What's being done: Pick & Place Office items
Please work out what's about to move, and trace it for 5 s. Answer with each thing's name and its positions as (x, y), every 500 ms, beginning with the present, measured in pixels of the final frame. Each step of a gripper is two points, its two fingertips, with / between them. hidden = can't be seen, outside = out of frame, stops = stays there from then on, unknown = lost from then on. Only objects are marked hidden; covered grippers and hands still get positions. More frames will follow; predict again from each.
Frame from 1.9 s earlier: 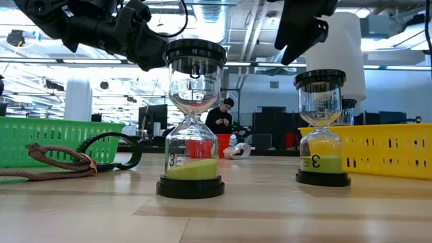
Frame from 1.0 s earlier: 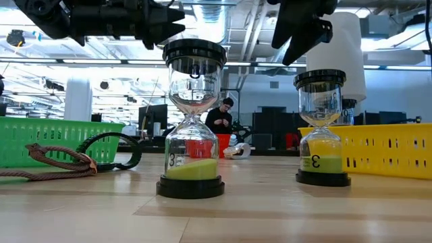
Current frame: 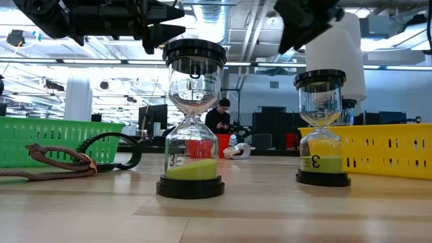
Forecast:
black coiled cable: (108, 152) (108, 152) (108, 152) (108, 152) (108, 152) (108, 152) (110, 148) (121, 126) (132, 105) (99, 80) (66, 106)
robot's left gripper: (186, 28)/(184, 14) (187, 10)/outside (176, 53)/(169, 33) (133, 112)/(126, 97) (99, 128)/(97, 114) (115, 129)/(119, 118) (103, 153)/(112, 144) (110, 153)/(116, 147) (130, 109)/(133, 103) (98, 72)/(100, 67) (71, 100)/(73, 97)
robot's right gripper: (281, 52)/(295, 49) (301, 49)/(316, 46) (308, 34)/(318, 30) (278, 12)/(263, 20) (259, 39)/(249, 51) (258, 38)/(247, 49) (259, 39)/(248, 50) (260, 40)/(249, 51) (261, 42)/(250, 52) stops

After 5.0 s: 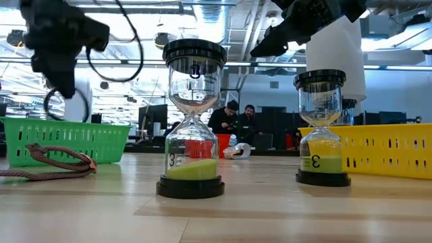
robot's left gripper: (71, 100)/(73, 97) (72, 113)/(75, 108) (106, 98)/(108, 88) (111, 96)/(113, 88) (113, 95)/(115, 86) (126, 72)/(123, 58) (124, 114)/(119, 104) (129, 111)/(126, 102) (140, 107)/(138, 99) (146, 102)/(141, 98) (160, 104)/(158, 101)
robot's right gripper: (263, 44)/(251, 54) (262, 44)/(251, 54) (262, 43)/(251, 54) (262, 43)/(251, 54) (262, 44)/(251, 54) (262, 43)/(251, 54) (248, 34)/(240, 47) (216, 46)/(215, 57) (238, 49)/(239, 63) (268, 27)/(262, 52) (327, 12)/(292, 52)

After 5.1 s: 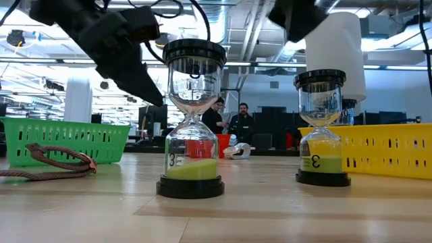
robot's left gripper: (163, 105)/(162, 101) (170, 105)/(172, 102) (173, 103)/(174, 100) (173, 102)/(176, 98) (175, 101)/(177, 97) (177, 98)/(179, 94) (179, 96)/(182, 91) (181, 94)/(183, 90) stops
robot's right gripper: outside/(298, 38) outside outside outside outside outside outside outside outside outside outside/(417, 74)

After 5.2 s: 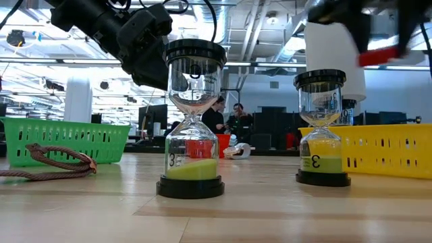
small red stick-shaped item: (379, 57) (275, 76) (230, 77) (215, 88) (214, 107) (208, 119) hidden hidden hidden hidden hidden
robot's left gripper: (183, 92)/(185, 87) (183, 92)/(185, 87) (183, 92)/(183, 87) (180, 57)/(180, 49) (175, 37)/(174, 27) stops
robot's right gripper: (393, 60)/(364, 65) (275, 81)/(265, 80) (224, 79)/(223, 78) (207, 84)/(210, 85) (202, 104)/(206, 104) (196, 119)/(202, 120) (202, 124)/(210, 124) (205, 121)/(211, 120) (231, 83)/(234, 84) (286, 25)/(276, 31) outside/(330, 3)

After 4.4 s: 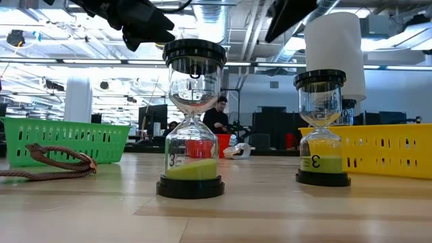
robot's right gripper: (274, 36)/(268, 41) outside/(321, 8) outside outside/(253, 13) outside outside/(232, 29) (273, 39)/(243, 64) (289, 70)/(259, 92) (298, 71)/(266, 95) (311, 85)/(277, 107) (323, 100)/(291, 118)

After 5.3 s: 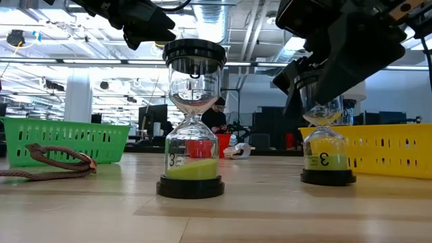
hourglass with yellow sand: (324, 126) (325, 119) (347, 102) (375, 61) (383, 40) (381, 47) (389, 101) (382, 123) (381, 128) (377, 130) (378, 131)
robot's right gripper: (319, 102)/(293, 117) (322, 91)/(295, 109) (344, 77)/(316, 96) (378, 42)/(346, 65) (379, 16)/(352, 37) (379, 24)/(357, 40) (383, 88)/(364, 98) (370, 105)/(356, 111) (372, 109)/(358, 115) (362, 111)/(352, 118) (362, 80)/(351, 91)

